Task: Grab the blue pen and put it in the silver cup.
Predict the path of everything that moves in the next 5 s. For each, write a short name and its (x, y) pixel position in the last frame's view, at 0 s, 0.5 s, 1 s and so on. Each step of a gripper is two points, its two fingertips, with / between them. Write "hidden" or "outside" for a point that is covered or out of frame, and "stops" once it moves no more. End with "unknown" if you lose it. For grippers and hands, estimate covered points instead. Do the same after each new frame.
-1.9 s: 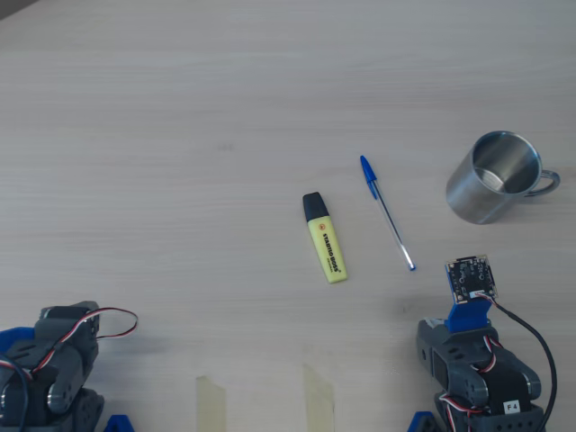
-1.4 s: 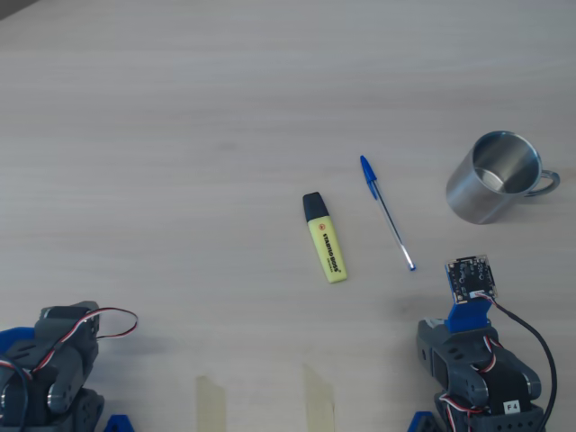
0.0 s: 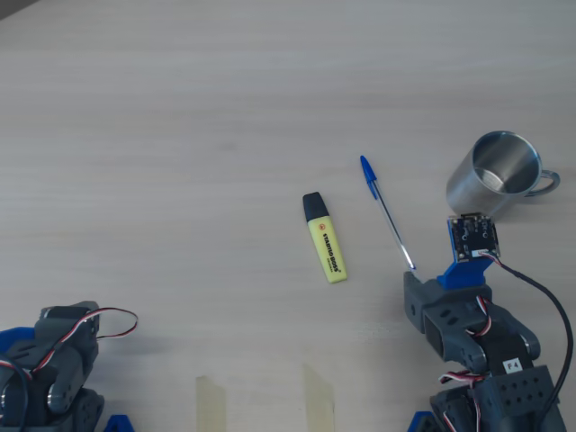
blue ballpoint pen: (388, 213) (388, 213) (388, 213) (388, 213) (388, 213) (384, 213) (367, 190) (357, 164) (388, 127) (461, 81) (538, 68)
gripper: (410, 262)/(440, 269) (396, 215)/(427, 223) (367, 201)/(397, 206) (359, 206)/(387, 209) (376, 209)/(405, 214) (381, 209)/(383, 210) (379, 205)/(381, 206) (349, 156)/(351, 156) (369, 100)/(372, 100) (451, 67)/(454, 68) (543, 60)/(545, 61)

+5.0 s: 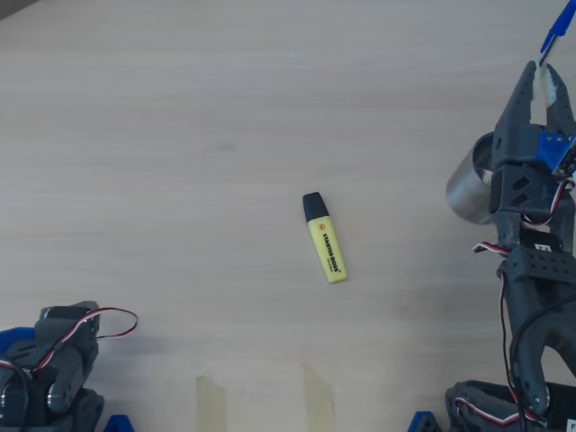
blue ballpoint pen: (538, 68) (557, 77) (544, 97) (530, 112) (542, 122) (544, 125) (533, 130) (522, 135) (517, 138) (519, 140) (521, 141)
gripper: (543, 60)/(545, 61) (563, 69)/(566, 70) (545, 85)/(547, 86) (535, 107)/(537, 108) (548, 119)/(550, 120) (550, 121)/(552, 122) (554, 119)/(556, 120) (546, 121)/(548, 122) (527, 125)/(540, 132) (522, 107)/(536, 114) (502, 106)/(531, 118)

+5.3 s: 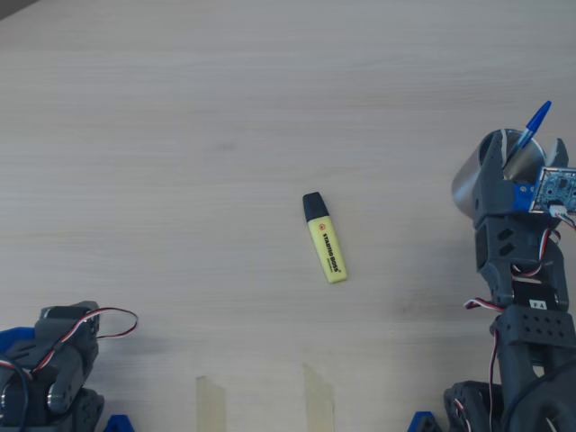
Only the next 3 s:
gripper: (508, 125)/(539, 136) (480, 162)/(511, 171) (446, 209)/(476, 215) (431, 263)/(461, 271) (429, 309)/(442, 313) (428, 310)/(429, 310) (428, 310)/(429, 310)

